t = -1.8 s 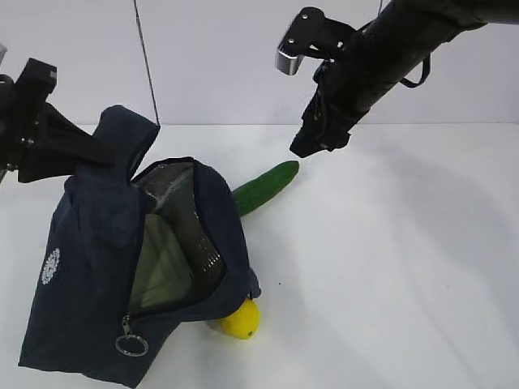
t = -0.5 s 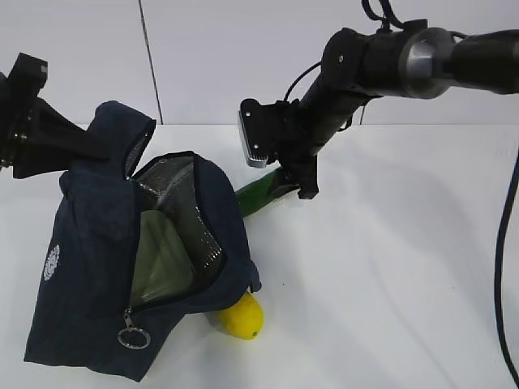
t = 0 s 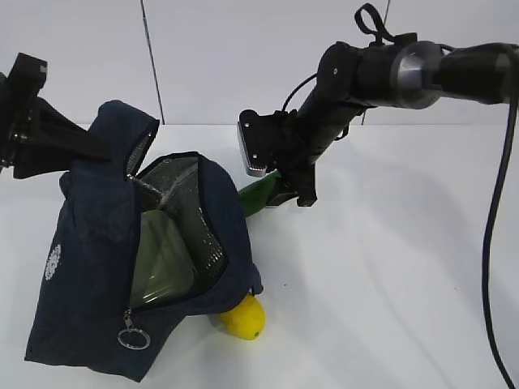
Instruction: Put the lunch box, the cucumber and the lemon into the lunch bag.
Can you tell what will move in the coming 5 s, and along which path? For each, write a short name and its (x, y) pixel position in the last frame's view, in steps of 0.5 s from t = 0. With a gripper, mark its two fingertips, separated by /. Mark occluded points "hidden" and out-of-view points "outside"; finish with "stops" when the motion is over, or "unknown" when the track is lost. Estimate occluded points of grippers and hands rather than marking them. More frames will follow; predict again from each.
navy lunch bag: (137, 250) (138, 250) (141, 247) (142, 246) (144, 246) (145, 244) (143, 239) (143, 237) stops
green cucumber: (256, 194) (256, 195) (259, 195) (276, 197) (286, 194) (296, 180) (305, 124) (274, 74) (238, 102) (206, 166) (182, 193)
pale green lunch box: (148, 259) (150, 259) (153, 257) (154, 256) (156, 256) (158, 255) (155, 249) stops
robot's left gripper: (112, 154)/(112, 154) (113, 152)/(113, 152) (115, 149)/(115, 149) (116, 148)/(116, 148) (117, 148)/(117, 148) (117, 147)/(117, 147) (114, 143)/(114, 143) stops
robot's right gripper: (273, 200)/(265, 173) (267, 201)/(259, 174) (271, 202)/(262, 175) (274, 209)/(264, 183) (271, 215)/(264, 196) (293, 190)/(287, 172) (295, 132)/(302, 116) (249, 64)/(274, 71) (210, 84)/(238, 93) (180, 163)/(209, 173) (160, 167)/(189, 176)

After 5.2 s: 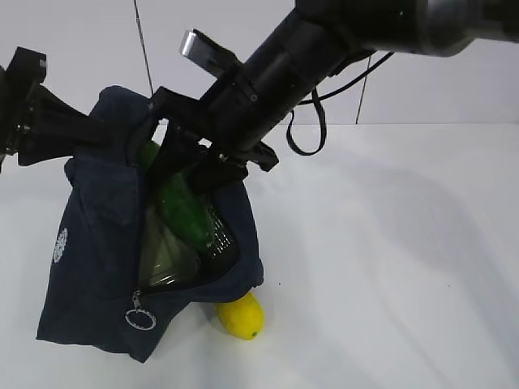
navy lunch bag: (143, 234) (144, 234) (144, 232) (149, 228) (149, 228) (146, 221) (143, 215) (143, 215) (144, 214) (150, 206) (146, 177)
green cucumber: (177, 197) (167, 201) (167, 201) (172, 206) (158, 237) (157, 231) (157, 226) (157, 226) (157, 225) (162, 219) (161, 195)
pale green lunch box: (154, 246) (155, 246) (156, 245) (160, 242) (164, 240) (160, 233) (157, 228) (158, 228) (159, 227) (165, 221) (160, 196)
robot's left gripper: (114, 138)/(114, 138) (117, 139)/(117, 139) (117, 137)/(117, 137) (119, 131)/(119, 131) (119, 132)/(119, 132) (115, 126)/(115, 126) (114, 125)/(114, 125) (114, 125)/(114, 125) (114, 124)/(114, 124) (117, 114)/(117, 114) (108, 88)/(108, 88)
robot's right gripper: (153, 181)/(180, 191) (133, 181)/(160, 188) (132, 181)/(162, 187) (146, 187)/(171, 180) (163, 172)/(179, 153) (218, 117)/(239, 97) (270, 135)/(298, 116) (301, 252)/(330, 231) (301, 325)/(326, 294) (257, 314)/(281, 287) (236, 314)/(256, 282)

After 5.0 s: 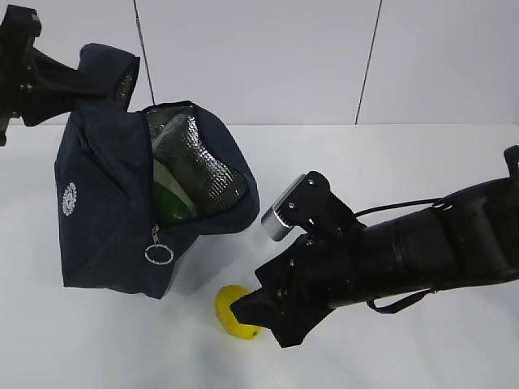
navy lunch bag: (146, 177) (140, 159) (137, 157) (138, 167) (138, 176) (138, 176) (139, 179) (138, 185) (137, 196) (156, 224) (172, 224)
green cucumber: (161, 195) (160, 176) (159, 173) (157, 184) (156, 192) (156, 192) (155, 196) (153, 203) (153, 216) (168, 246) (190, 244)
yellow lemon: (238, 312) (238, 312) (238, 311) (237, 309) (236, 308) (234, 309) (232, 304) (253, 339) (256, 327) (208, 180) (197, 172)
pale green lunch box: (160, 196) (156, 178) (154, 176) (153, 185) (152, 194) (152, 194) (153, 197) (151, 202) (153, 214) (173, 245) (190, 245)
robot's left gripper: (108, 88)/(108, 88) (101, 60)/(101, 60) (102, 59)/(102, 59) (106, 72)/(106, 72) (107, 82)/(107, 82) (107, 82)/(107, 82) (107, 82)/(107, 82) (106, 99)/(106, 99) (112, 117)/(112, 117) (127, 129)/(127, 129) (142, 115)/(142, 115)
robot's right gripper: (236, 314)/(256, 282) (224, 311)/(242, 280) (230, 323)/(244, 290) (233, 327)/(247, 294) (235, 329)/(248, 295) (236, 336)/(249, 304) (236, 333)/(246, 308) (268, 356)/(273, 326) (273, 352)/(276, 320) (215, 192)/(230, 172) (188, 192)/(208, 177)

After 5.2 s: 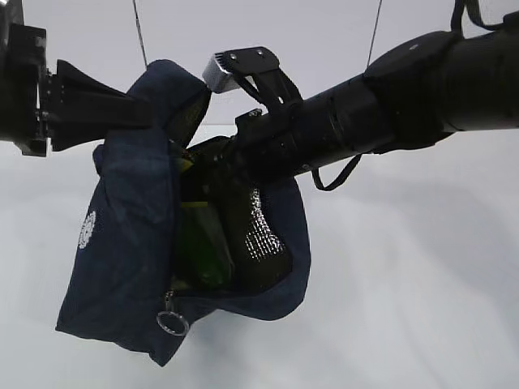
navy lunch bag: (180, 224) (170, 222) (172, 223) (170, 223) (170, 223) (170, 224) (176, 229) (198, 236) (231, 246) (263, 257) (270, 249)
green cucumber: (200, 243) (191, 245) (191, 247) (188, 247) (190, 248) (186, 252) (180, 257) hidden hidden hidden hidden
yellow lemon: (191, 169) (199, 203) (203, 206) (200, 207) (203, 207) (198, 207) (204, 218) (220, 242) (242, 271) (264, 301) (269, 294)
pale green lunch box: (199, 245) (189, 246) (190, 247) (187, 247) (189, 248) (188, 250) (195, 255) (215, 258) (240, 259) (266, 261) (272, 254)
robot's left gripper: (151, 118)/(151, 118) (145, 124)/(145, 124) (144, 127)/(144, 127) (144, 127)/(144, 127) (145, 125)/(145, 125) (147, 124)/(147, 124) (143, 150)/(143, 150) (152, 169)/(152, 169) (190, 180)/(190, 180) (239, 219)/(239, 219) (224, 196)/(224, 196)
robot's right gripper: (179, 190)/(206, 173) (188, 183)/(214, 160) (272, 191)/(299, 180) (273, 210)/(296, 214) (259, 220)/(277, 228) (258, 235)/(258, 236) (258, 229)/(258, 229) (263, 197)/(263, 198) (279, 198)/(280, 198) (305, 201)/(305, 200) (317, 181)/(317, 181)

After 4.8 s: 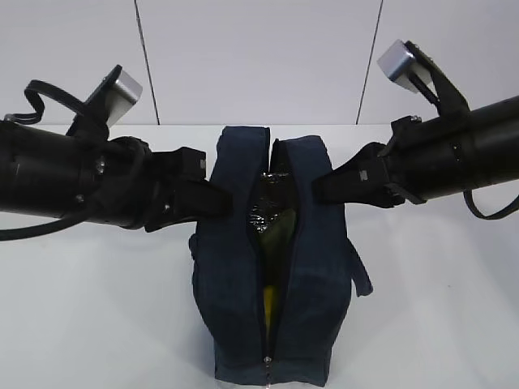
navy lunch bag: (272, 256) (267, 236) (265, 232) (266, 224) (268, 227) (269, 227) (269, 228) (271, 229) stops
yellow lemon: (271, 301) (266, 282) hidden hidden (272, 280) (272, 280) hidden hidden hidden hidden hidden
pale green lunch box: (274, 259) (269, 245) hidden hidden hidden (273, 241) hidden hidden hidden hidden (276, 241)
robot's left gripper: (233, 205)/(233, 205) (216, 190)/(216, 190) (224, 180)/(224, 180) (224, 173)/(224, 173) (228, 176)/(228, 176) (230, 178)/(231, 177) (219, 179)/(232, 173) (217, 153)/(238, 156) (207, 212)/(226, 221) (216, 232)/(236, 237) (223, 229)/(241, 231)
robot's right gripper: (315, 191)/(316, 191) (303, 165)/(304, 165) (289, 164)/(289, 163) (293, 157)/(294, 157) (276, 171)/(290, 164) (308, 167)/(322, 154) (336, 209)/(346, 193) (330, 295)/(338, 276) (326, 342)/(335, 324) (330, 363)/(340, 344) (331, 360)/(341, 341)

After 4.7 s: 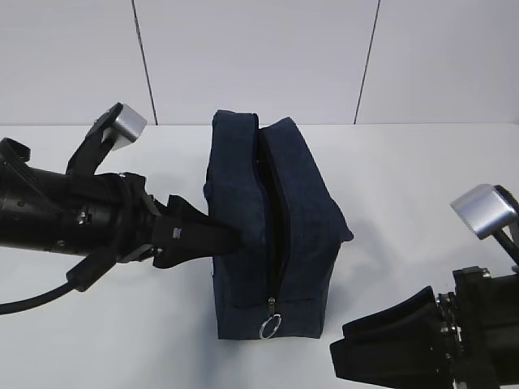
navy lunch bag: (273, 229) (274, 229) (277, 228) (281, 227) (284, 227) (285, 228) (286, 229) stops
pale green lunch box: hidden (276, 241) (278, 240) (284, 238) (288, 237) (290, 237) (291, 237) (293, 237) (295, 239) stops
robot's left gripper: (220, 238)/(241, 242) (230, 229)/(234, 229) (233, 227)/(233, 227) (237, 228)/(237, 228) (241, 230)/(241, 230) (241, 230)/(241, 230) (242, 230)/(242, 230) (244, 231)/(244, 231) (258, 245)/(258, 245) (258, 245)/(258, 245) (261, 227)/(262, 227)
robot's right gripper: (330, 362)/(340, 343) (331, 361)/(341, 342) (323, 356)/(334, 339) (294, 368)/(302, 351) (281, 325)/(289, 309) (265, 360)/(277, 339) (273, 349)/(287, 330) (268, 342)/(283, 324) (272, 328)/(289, 314) (276, 326)/(292, 314) (279, 324)/(291, 315)

